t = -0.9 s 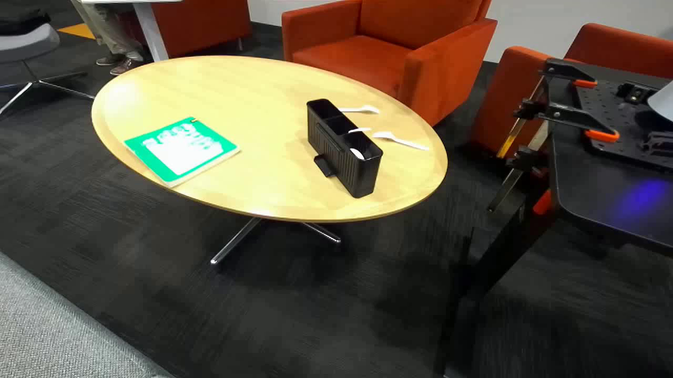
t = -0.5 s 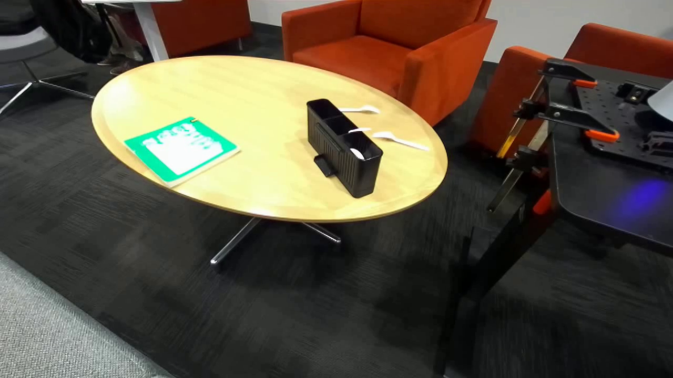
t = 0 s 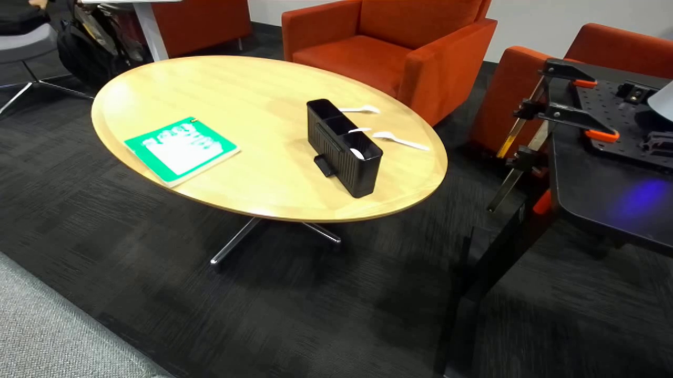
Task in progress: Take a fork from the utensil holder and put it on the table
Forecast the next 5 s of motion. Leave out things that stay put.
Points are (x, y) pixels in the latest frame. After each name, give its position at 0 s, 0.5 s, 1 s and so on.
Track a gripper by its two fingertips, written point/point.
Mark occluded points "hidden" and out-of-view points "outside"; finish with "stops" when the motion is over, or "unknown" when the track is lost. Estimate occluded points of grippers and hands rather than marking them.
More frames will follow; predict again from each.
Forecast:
white plastic fork: (352, 134) (352, 134) (352, 134) (352, 134) (352, 134) (352, 134) (352, 134) (351, 135) (347, 138) (343, 134) (350, 102)
gripper: outside outside/(400, 11) (394, 44)/(373, 74) (396, 45)/(375, 77) (390, 74)/(373, 113) (377, 94)/(365, 133) (370, 102)/(361, 139) (365, 113)/(360, 135) (361, 125)/(361, 126) (360, 124)/(359, 126) (376, 83)/(375, 84)

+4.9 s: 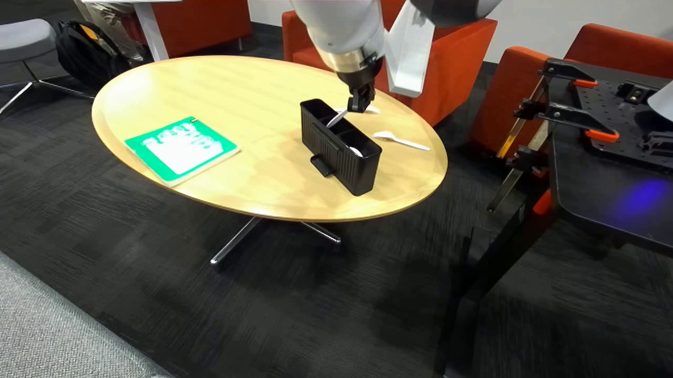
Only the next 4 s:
white plastic fork: (342, 116) (371, 64) (382, 59) (372, 63) (356, 92) (355, 107) (351, 114) (348, 119) (347, 120)
gripper: (368, 98)/(368, 99) (403, 47)/(402, 49) (414, 48)/(413, 50) (396, 54)/(395, 55) (377, 85)/(376, 86) (369, 105)/(368, 105) (364, 115)/(363, 115) (362, 121)/(358, 121) (369, 110)/(346, 105)

